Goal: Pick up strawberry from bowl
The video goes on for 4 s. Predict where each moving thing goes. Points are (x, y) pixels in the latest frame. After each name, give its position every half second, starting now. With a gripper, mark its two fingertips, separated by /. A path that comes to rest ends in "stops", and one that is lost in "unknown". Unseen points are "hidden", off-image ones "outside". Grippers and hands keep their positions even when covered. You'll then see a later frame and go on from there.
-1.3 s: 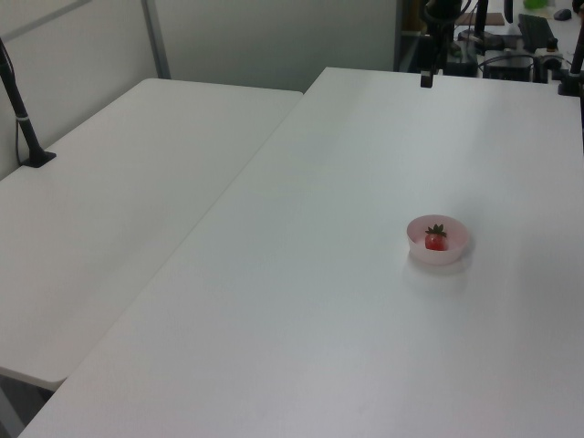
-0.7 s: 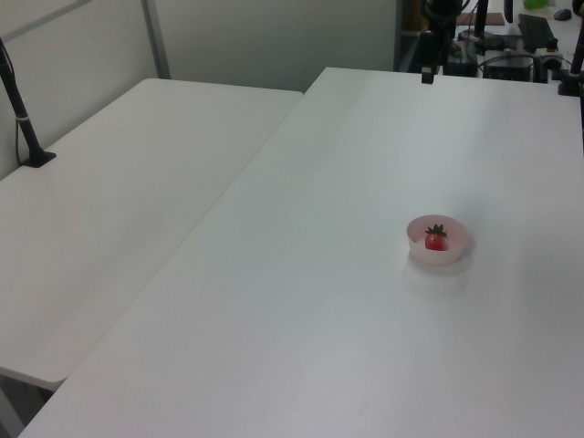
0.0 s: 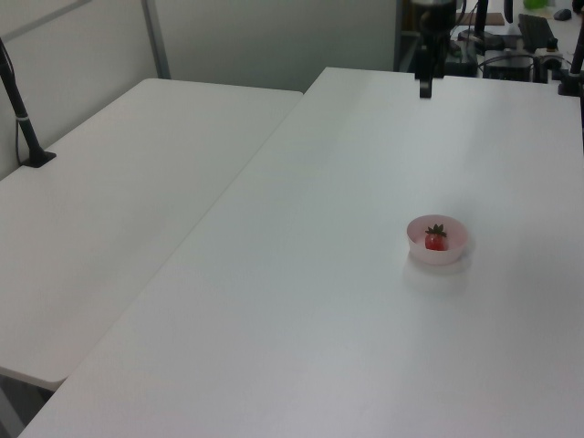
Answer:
red strawberry: (436, 240) (436, 240) (436, 240) (436, 240) (436, 240) (427, 202) (420, 165) (412, 164) (405, 173)
gripper: (438, 78)/(426, 97) (435, 162)/(433, 184) (438, 211)/(438, 234) (436, 235)/(438, 258) (436, 238)/(438, 259) (429, 212)/(429, 232) (417, 158)/(414, 173) (414, 167)/(409, 182) (412, 132)/(400, 151)

